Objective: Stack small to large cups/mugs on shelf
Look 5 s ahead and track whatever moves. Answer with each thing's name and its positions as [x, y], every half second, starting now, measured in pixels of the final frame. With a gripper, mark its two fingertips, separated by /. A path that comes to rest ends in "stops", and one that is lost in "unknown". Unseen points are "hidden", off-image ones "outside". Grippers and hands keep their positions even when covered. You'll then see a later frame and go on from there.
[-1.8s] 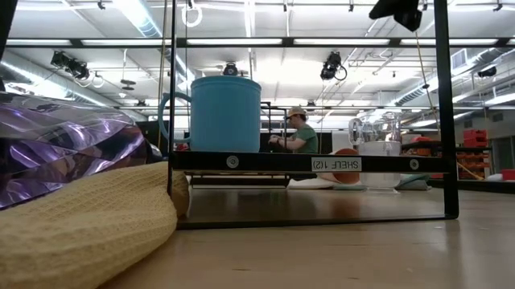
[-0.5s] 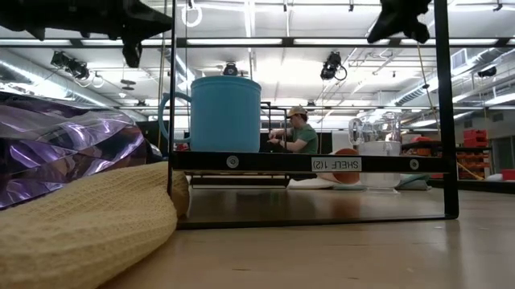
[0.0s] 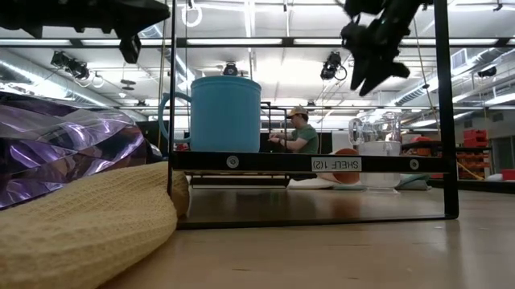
clear glass mug with frosted base: [377, 140] [377, 140] [377, 140] [377, 140] [377, 140] [377, 140] [369, 138] [359, 128] [349, 103] [334, 51] [298, 10]
clear glass mug with frosted base: [378, 167] [378, 167] [378, 167] [378, 167] [378, 167] [378, 167] [372, 166] [362, 165] [354, 167] stops
robot's right gripper: [352, 90]/[360, 96] [374, 105]/[386, 112] [382, 117]/[395, 122] [378, 126]/[390, 131] [376, 127]/[383, 130] [374, 128]/[380, 130] [377, 129]/[377, 129] [374, 123]/[374, 123] [368, 105]/[368, 105] [351, 53]/[352, 54] outside/[326, 1]

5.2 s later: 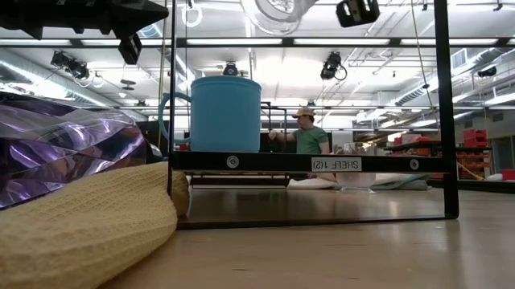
clear glass mug with frosted base: [279, 2] [265, 10] [251, 18] [240, 26] [241, 38] [242, 50] [239, 57] [242, 69] [243, 73] [244, 87] [234, 93]
robot's right gripper: outside outside [283, 7]/[284, 9] [279, 28]/[280, 29] [278, 46]/[279, 47] [275, 53]/[276, 54] [272, 58]/[273, 59] [272, 62]/[273, 63] [276, 72]/[278, 73] [272, 71]/[277, 76] [257, 65]/[265, 73]

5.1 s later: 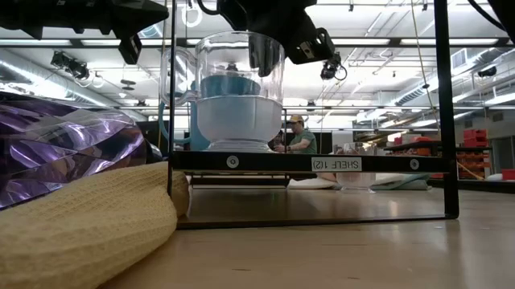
purple faceted tumbler: [69, 148] [69, 148] [69, 148] [69, 148] [69, 148] [70, 147] [75, 144] [78, 144] stops
robot's left gripper: [169, 14]/[167, 11] [168, 14]/[167, 11] [167, 10]/[166, 8] [161, 10]/[159, 5] [121, 54]/[110, 25] [95, 91]/[67, 29] [74, 124]/[31, 54] [86, 132]/[52, 72] [120, 118]/[97, 65] [142, 117]/[113, 72] [130, 119]/[93, 68]
robot's right gripper: [258, 63]/[266, 72] [261, 9]/[268, 20] outside outside stops

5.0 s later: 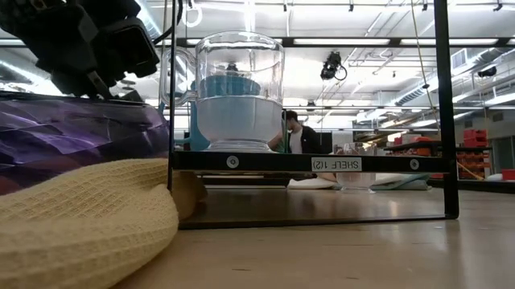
purple faceted tumbler: [81, 143] [81, 138] [81, 134] [78, 126] [65, 92] [60, 56] hidden hidden [278, 87] [278, 95] [274, 110]
robot's left gripper: [130, 119]/[93, 68] [131, 137]/[92, 87] [120, 126]/[101, 102] [87, 94]/[83, 88] [35, 37]/[33, 35] outside outside outside [280, 28]/[280, 27] [266, 57]/[266, 57] [265, 83]/[265, 83]

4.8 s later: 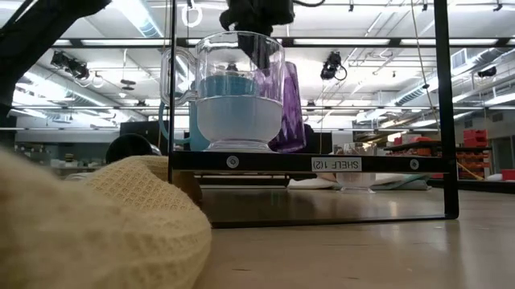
purple faceted tumbler: [278, 108] [270, 114] [265, 117] stops
robot's left gripper: [269, 74]/[268, 74] [262, 86]/[261, 86] [260, 87]/[259, 87] [259, 87]/[258, 87] [258, 91]/[257, 91] [263, 98]/[259, 96] [263, 96]/[257, 91] [268, 81]/[262, 75] [284, 12]/[280, 5] outside outside
robot's right gripper: outside outside outside outside outside outside outside outside outside [348, 20]/[350, 23] [349, 83]/[351, 88]

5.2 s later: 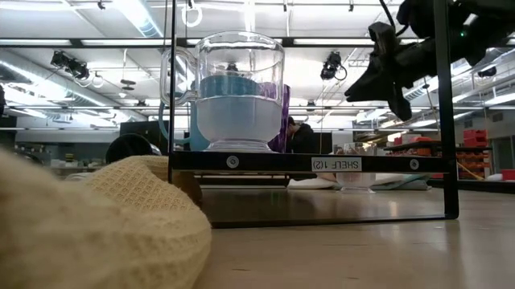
robot's right gripper: [344, 94]/[346, 99] [336, 106]/[338, 108] [331, 103]/[332, 103] [361, 137]/[362, 137] [360, 151]/[365, 151] [350, 161]/[355, 160] [341, 144]/[347, 143] [334, 138]/[338, 138] [327, 131]/[328, 132] [341, 133]/[344, 132] [346, 143]/[343, 138]

